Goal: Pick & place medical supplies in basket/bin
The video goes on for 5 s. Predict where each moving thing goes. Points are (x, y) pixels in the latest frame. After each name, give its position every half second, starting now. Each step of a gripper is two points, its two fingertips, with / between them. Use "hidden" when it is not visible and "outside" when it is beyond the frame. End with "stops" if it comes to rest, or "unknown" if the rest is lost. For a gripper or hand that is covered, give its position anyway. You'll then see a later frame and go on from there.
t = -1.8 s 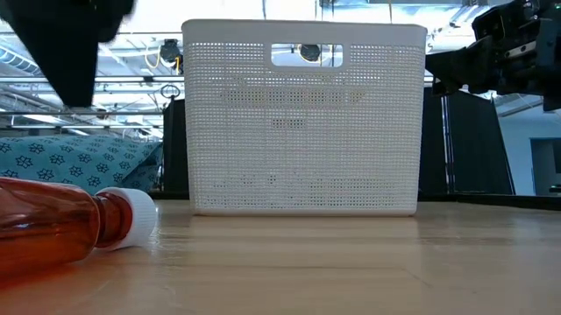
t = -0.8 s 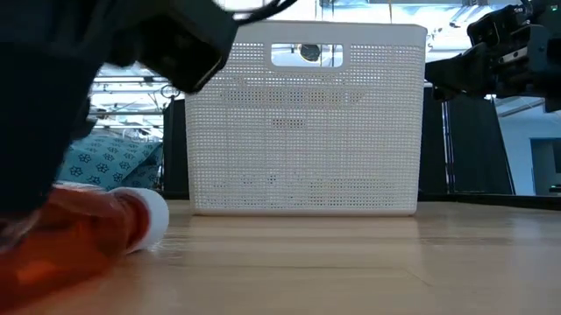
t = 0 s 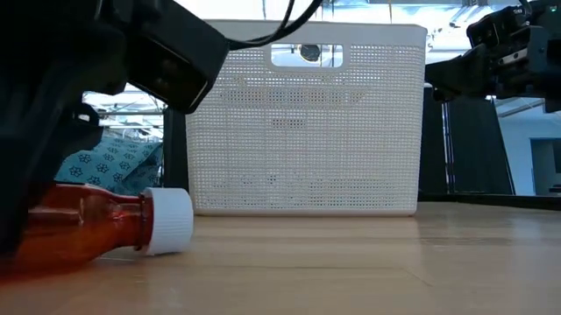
amber bottle with white cap: (61, 227) (92, 0) hidden hidden (154, 3) (179, 3) hidden hidden hidden hidden hidden
robot's left gripper: outside outside outside outside outside (187, 35)/(187, 25) (277, 32)/(276, 25) (326, 109)/(323, 103) (343, 153)/(336, 147) (331, 196)/(324, 194) (340, 155)/(330, 153)
robot's right gripper: (417, 92)/(417, 92) (417, 93)/(417, 93) (417, 94)/(417, 94) (417, 99)/(417, 99) (418, 106)/(418, 106) (418, 108)/(418, 108) (416, 71)/(416, 71) (407, 84)/(407, 84) stops

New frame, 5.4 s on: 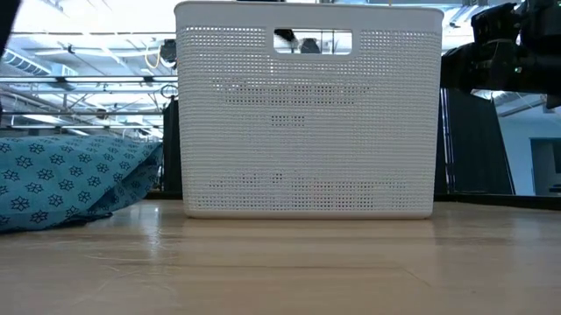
white perforated plastic basket: (309, 109) (309, 109) (309, 109) (311, 110) (318, 110) (320, 111) (316, 115) (308, 120) stops
robot's left gripper: (297, 45)/(288, 39) outside outside (198, 16)/(198, 16) (222, 46)/(222, 46) (225, 51)/(225, 51) (228, 69)/(228, 69) (227, 74)/(227, 74) (161, 24)/(161, 24) (140, 9)/(140, 9) (114, 40)/(114, 40)
robot's right gripper: (407, 83)/(407, 83) (413, 57)/(413, 57) (421, 35)/(421, 35) outside outside (437, 59)/(437, 59) (403, 84)/(403, 84) (391, 89)/(391, 89) (435, 35)/(435, 35) (445, 49)/(445, 49) (457, 65)/(457, 65)

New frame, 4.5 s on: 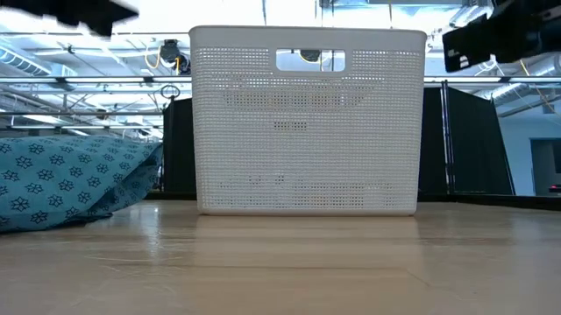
robot's left gripper: (140, 9)/(140, 9) (114, 40)/(114, 40) (127, 71)/(127, 71) (134, 90)/(134, 90) (144, 105)/(143, 105) stops
robot's right gripper: (445, 49)/(445, 49) (457, 65)/(457, 65) (457, 74)/(457, 74) (445, 95)/(445, 95) stops

